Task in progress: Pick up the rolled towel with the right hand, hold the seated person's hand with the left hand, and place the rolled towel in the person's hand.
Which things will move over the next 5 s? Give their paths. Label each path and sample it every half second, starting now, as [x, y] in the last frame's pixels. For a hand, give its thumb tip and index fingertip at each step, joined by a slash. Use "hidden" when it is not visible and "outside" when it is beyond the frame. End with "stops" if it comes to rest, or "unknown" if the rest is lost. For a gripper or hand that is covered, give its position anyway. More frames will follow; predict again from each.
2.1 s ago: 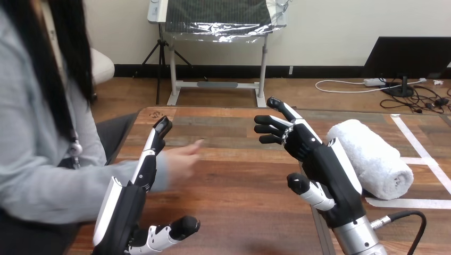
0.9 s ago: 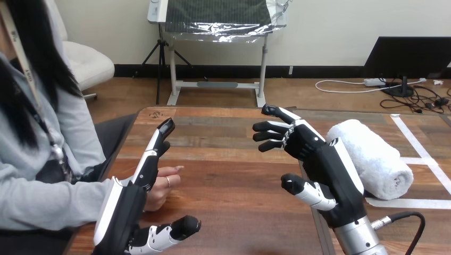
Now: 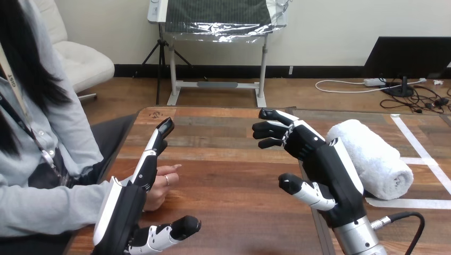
left robot hand: [199, 224]/[171, 120] [199, 224]/[171, 120] [198, 223]/[170, 118] [201, 223]/[173, 118] [204, 224]/[175, 119] [204, 225]/[175, 120] [204, 227]/[175, 121] [203, 230]/[173, 124] [199, 234]/[167, 128] [197, 237]/[163, 129] [195, 242]/[161, 127]
right robot hand: [280, 180]/[260, 113] [276, 173]/[268, 106] [282, 142]/[299, 82] [302, 111]/[334, 54] [314, 89]/[354, 37] [323, 79]/[365, 34] [326, 86]/[370, 50] [326, 106]/[372, 75] [332, 127]/[380, 100] [339, 142]/[387, 116] [346, 147]/[394, 120]

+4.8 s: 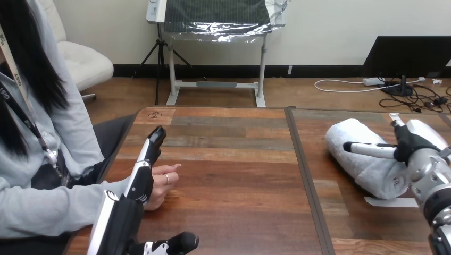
rolled white towel: [369, 159] [369, 159] [369, 159] [367, 160] [365, 160] [362, 161] [360, 161] [356, 161] [352, 160] [349, 159] [345, 157]
left robot hand: [197, 239]/[162, 127] [194, 246]/[159, 127] [188, 251]/[156, 129] [182, 253]/[152, 129] [176, 254]/[149, 128] [170, 254]/[146, 127] [166, 254]/[145, 129] [164, 254]/[145, 131] [166, 254]/[147, 132] [169, 254]/[151, 133] [173, 254]/[156, 135]
right robot hand: [344, 147]/[391, 118] [350, 147]/[397, 123] [350, 150]/[396, 126] [349, 155]/[393, 131] [346, 160]/[389, 137] [343, 165]/[384, 144] [342, 170]/[380, 147] [346, 179]/[373, 149] [347, 182]/[368, 149] [345, 181]/[365, 148] [342, 180]/[362, 148]
person's hand with ring: [181, 166]/[178, 177] [180, 166]/[178, 177] [180, 166]/[178, 177] [181, 166]/[179, 178] [183, 167]/[181, 179] [185, 167]/[183, 180] [189, 170]/[187, 182] stops

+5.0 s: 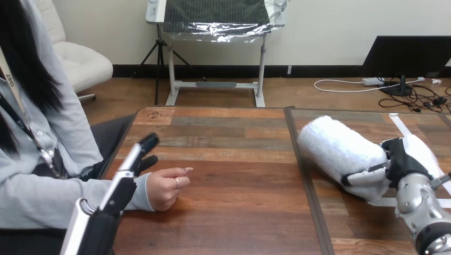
rolled white towel: [345, 157] [333, 149] [319, 140] [311, 130] [301, 134] [290, 139] [281, 141] [274, 135] [273, 131] [273, 142] [275, 150]
left robot hand: [173, 254]/[156, 135] [185, 254]/[163, 136] [197, 252]/[158, 133] [202, 246]/[159, 137] [195, 248]/[159, 142] [189, 249]/[160, 147] [176, 250]/[158, 152] [158, 241]/[157, 151] [148, 228]/[153, 141] [138, 215]/[145, 131] [133, 209]/[140, 127]
right robot hand: [342, 180]/[362, 148] [326, 172]/[349, 143] [309, 163]/[334, 135] [301, 156]/[326, 127] [292, 161]/[316, 130] [282, 166]/[306, 134] [274, 170]/[297, 135] [267, 167]/[290, 130] [267, 166]/[289, 126] [268, 177]/[290, 136] [269, 184]/[291, 143]

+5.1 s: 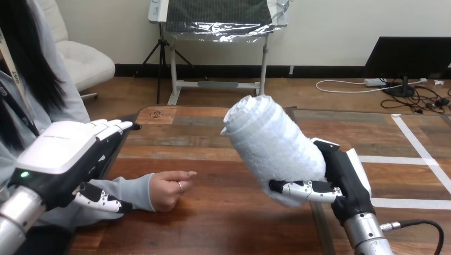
rolled white towel: [275, 151] [276, 143] [280, 143] [284, 142] [290, 142] [295, 139] [295, 140] [294, 141] [292, 142] [290, 143] [288, 143]
left robot hand: [132, 208]/[140, 127] [131, 211]/[139, 136] [127, 217]/[134, 148] [123, 223]/[130, 160] [121, 225]/[126, 166] [124, 220]/[126, 164] [130, 213]/[129, 161] [137, 210]/[135, 162] [144, 207]/[141, 162] [151, 205]/[147, 163] [155, 204]/[154, 162]
right robot hand: [269, 185]/[292, 144] [268, 180]/[293, 137] [272, 183]/[298, 137] [275, 185]/[302, 137] [278, 186]/[307, 136] [282, 185]/[312, 133] [283, 188]/[314, 135] [281, 189]/[312, 136] [278, 190]/[310, 137] [276, 190]/[308, 138] [275, 190]/[306, 138]
person's hand with ring: [197, 173]/[192, 185] [201, 176]/[195, 186] [203, 178]/[196, 188] [205, 180]/[196, 189] [207, 181]/[197, 190] [207, 181]/[198, 190] [208, 182]/[199, 189] [209, 182]/[200, 189] stops

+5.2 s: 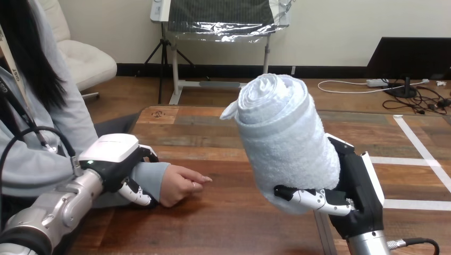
rolled white towel: [288, 143] [286, 143] [285, 142] [282, 143] [279, 144] [272, 146] [261, 150] [252, 158] [243, 166] [238, 167] [239, 158]
left robot hand: [156, 204]/[156, 161] [159, 203]/[160, 161] [160, 204]/[163, 161] [159, 204]/[162, 162] [159, 205]/[161, 163] [159, 206]/[161, 164] [160, 213]/[164, 168] [165, 212]/[170, 164] [171, 204]/[177, 154] [178, 195]/[185, 142] [183, 188]/[190, 134]
right robot hand: [275, 190]/[305, 138] [273, 190]/[304, 138] [272, 189]/[302, 138] [270, 190]/[300, 138] [267, 190]/[297, 139] [261, 190]/[290, 142] [253, 191]/[280, 144] [245, 197]/[271, 152] [237, 204]/[261, 161] [231, 206]/[257, 163] [229, 198]/[259, 157]
person's hand with ring: [212, 180]/[202, 188] [214, 179]/[205, 187] [216, 180]/[206, 188] [214, 178]/[207, 187] [213, 174]/[210, 187] [210, 165]/[223, 189] [211, 166]/[225, 204] [213, 163]/[223, 202] [213, 157]/[225, 191] [215, 147]/[230, 176] [221, 139]/[236, 161]

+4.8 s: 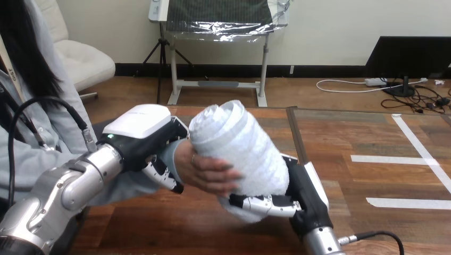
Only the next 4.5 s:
rolled white towel: [239, 161] [240, 155] [241, 157] [240, 157] [239, 156] [237, 154] [235, 148] [233, 143] [225, 139] [216, 139]
left robot hand: [182, 189]/[189, 137] [185, 185]/[191, 131] [186, 184]/[193, 131] [185, 182]/[192, 129] [185, 182]/[193, 129] [185, 180]/[197, 124] [185, 185]/[191, 117] [184, 191]/[186, 110] [182, 197]/[178, 115] [179, 202]/[170, 122]
right robot hand: [230, 200]/[259, 158] [228, 195]/[260, 154] [227, 197]/[260, 156] [226, 196]/[259, 156] [225, 194]/[258, 156] [221, 194]/[252, 159] [224, 193]/[250, 160] [227, 191]/[248, 160] [234, 188]/[246, 159] [241, 191]/[249, 160]
person's hand with ring: [220, 142]/[234, 166] [222, 136]/[238, 155] [224, 135]/[241, 156] [223, 134]/[240, 154] [222, 132]/[238, 149] [223, 130]/[242, 148] [220, 122]/[238, 136] [218, 114]/[235, 124] [206, 110]/[223, 116] [193, 111]/[210, 115]

